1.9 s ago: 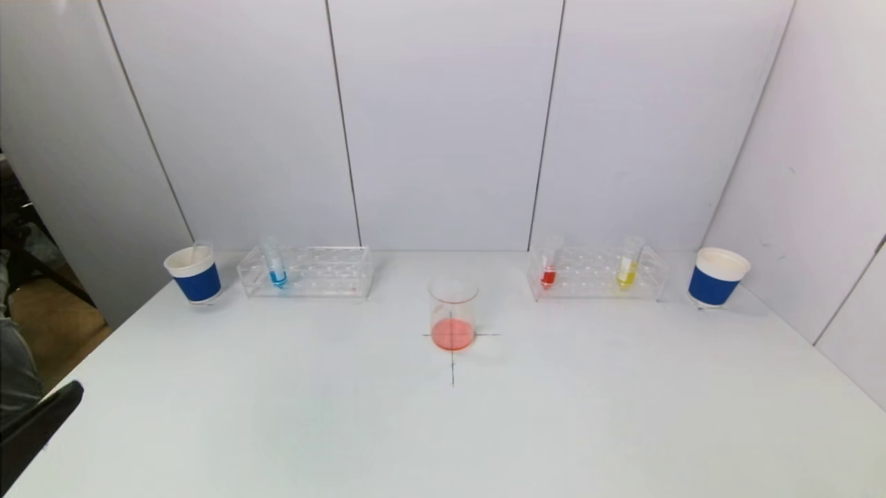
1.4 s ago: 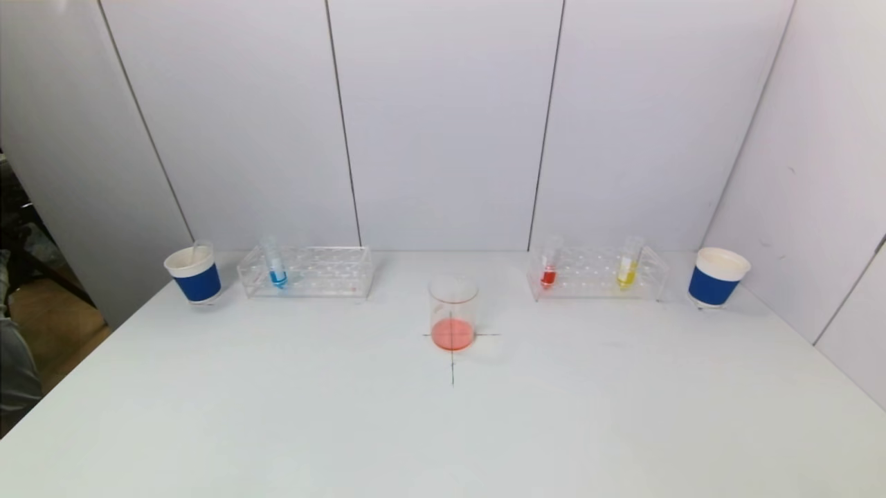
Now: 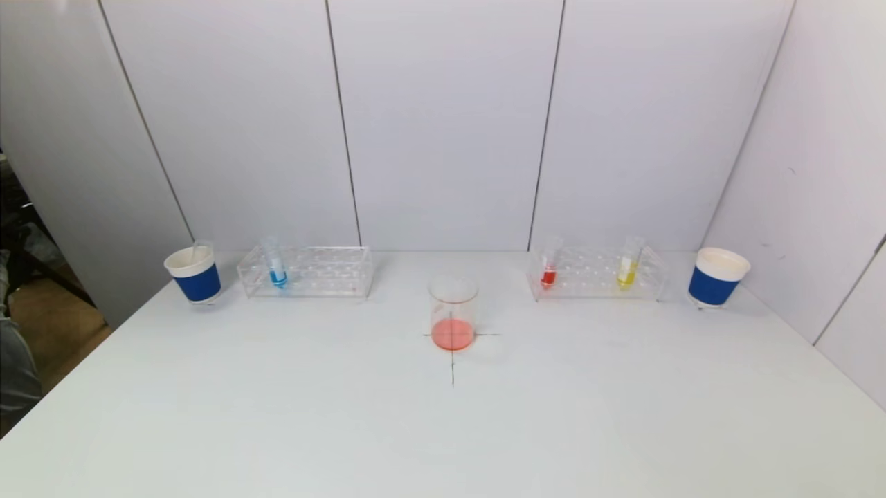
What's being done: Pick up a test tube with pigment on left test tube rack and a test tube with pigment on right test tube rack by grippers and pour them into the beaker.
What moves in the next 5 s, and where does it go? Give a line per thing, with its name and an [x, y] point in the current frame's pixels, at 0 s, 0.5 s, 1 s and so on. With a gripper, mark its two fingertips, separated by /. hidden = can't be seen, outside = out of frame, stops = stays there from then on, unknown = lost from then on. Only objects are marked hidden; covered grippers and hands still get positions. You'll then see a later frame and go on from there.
robot's right gripper: outside outside outside outside outside outside outside [717, 182]/[795, 183] [666, 209]/[730, 210] [642, 237]/[700, 238] [628, 249]/[683, 249]

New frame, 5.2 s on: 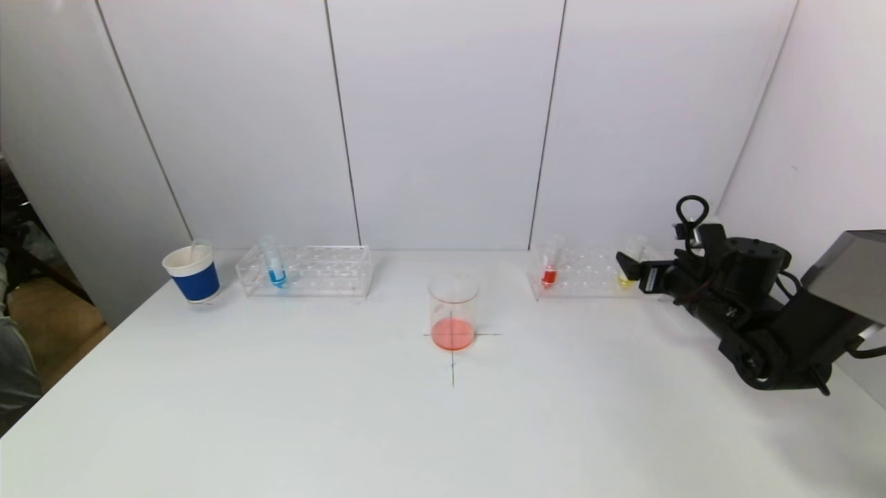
robot's right gripper: [626, 249]/[681, 250] [623, 249]/[677, 249] [622, 242]/[675, 243] [612, 240]/[664, 241] [608, 240]/[660, 241] [607, 239]/[659, 240] [606, 240]/[658, 241] [609, 240]/[655, 242] [626, 241]/[640, 241] [626, 241]/[641, 241] [632, 232]/[647, 233]

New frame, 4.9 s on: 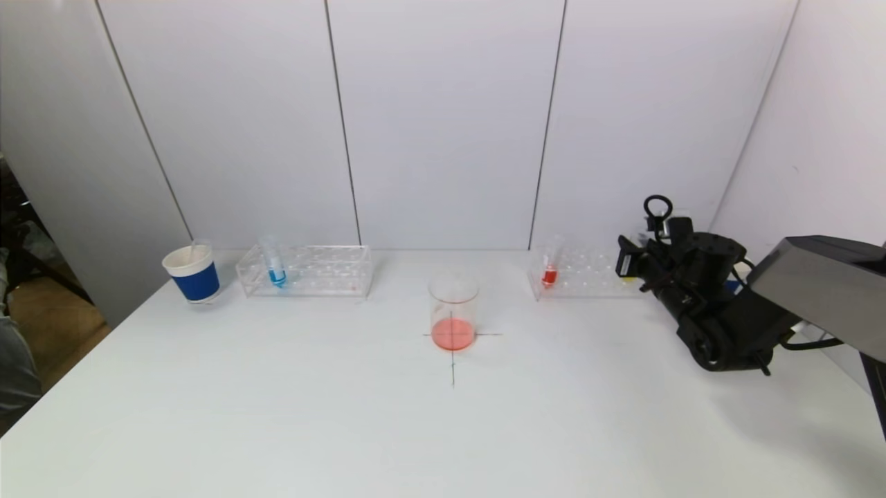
test tube with yellow liquid: [635, 256] [654, 227] [676, 182] [673, 135] [612, 116] [543, 159] [474, 202] [455, 229] [454, 250] [459, 254] [467, 247]
robot's right gripper: [631, 234]/[646, 235] [644, 208]/[660, 208] [666, 155]/[684, 154] [675, 106]/[695, 105] [588, 82]/[606, 76] [508, 121]/[520, 110] [445, 192]/[451, 175] [437, 248]/[438, 230] [439, 253]/[438, 236] [440, 258]/[439, 242] [452, 251]/[451, 237]

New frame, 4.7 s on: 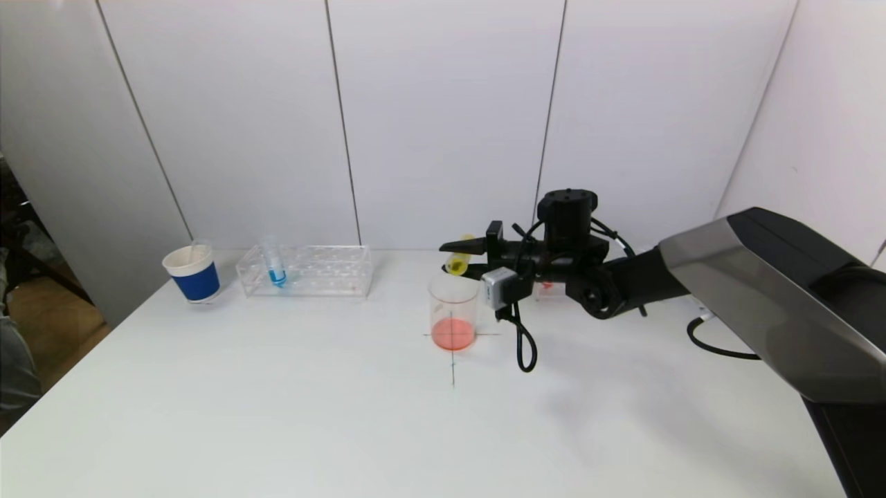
test tube with yellow liquid: [461, 255] [470, 243] [470, 235] [468, 227] [464, 224] [461, 221] [463, 223] [473, 219] [520, 181] [595, 155] [679, 150]
robot's right gripper: [444, 258]/[443, 242] [455, 245]/[454, 231] [456, 237]/[454, 223] [452, 231]/[451, 217] [449, 226]/[447, 213] [446, 224]/[444, 211] [447, 228]/[445, 214] [460, 216]/[462, 200] [501, 173]/[509, 158] [572, 134]/[586, 127] [665, 129]/[682, 125]

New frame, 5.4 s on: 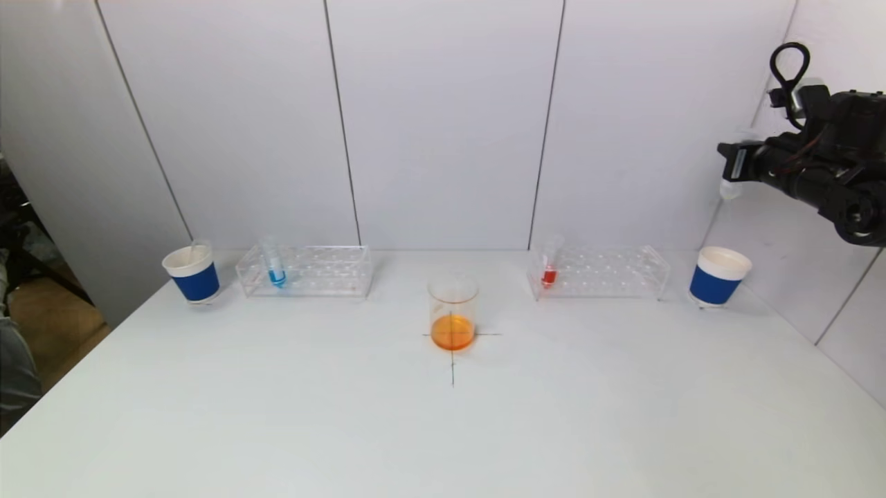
test tube with yellow liquid: [739, 163] [747, 183] [745, 202] [736, 223] [728, 243] [722, 259] [720, 262] [717, 266] stops
robot's right gripper: [724, 140]/[742, 139] [741, 161]/[760, 163] [739, 181]/[757, 183] [733, 204]/[749, 207] [724, 222]/[740, 225] [722, 236]/[738, 238] [722, 236]/[740, 239] [709, 233]/[756, 240] [706, 229]/[765, 238] [720, 203]/[786, 211] [738, 195]/[822, 199]

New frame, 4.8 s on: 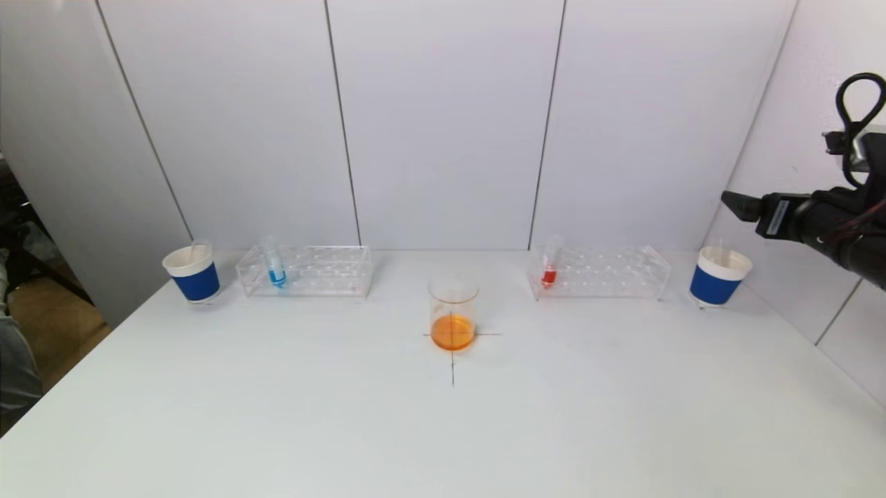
robot's right gripper: [733, 189]/[809, 195] [782, 244]/[879, 246] outside outside outside outside outside outside outside outside outside

